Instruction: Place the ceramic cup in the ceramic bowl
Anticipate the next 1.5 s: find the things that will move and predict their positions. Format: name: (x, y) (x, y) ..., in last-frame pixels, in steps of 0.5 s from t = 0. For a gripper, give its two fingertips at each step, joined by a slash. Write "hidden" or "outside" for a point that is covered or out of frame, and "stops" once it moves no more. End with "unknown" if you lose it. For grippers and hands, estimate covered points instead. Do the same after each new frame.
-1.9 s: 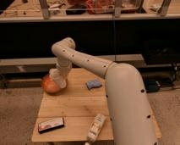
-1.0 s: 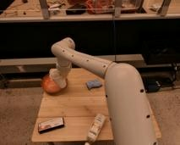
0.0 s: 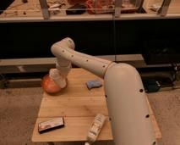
white ceramic cup: (58, 78) (58, 78) (58, 78) (54, 79)
robot's right gripper: (67, 80)/(60, 79) (67, 81)/(59, 79) (70, 81)/(56, 78) (71, 81)/(56, 78)

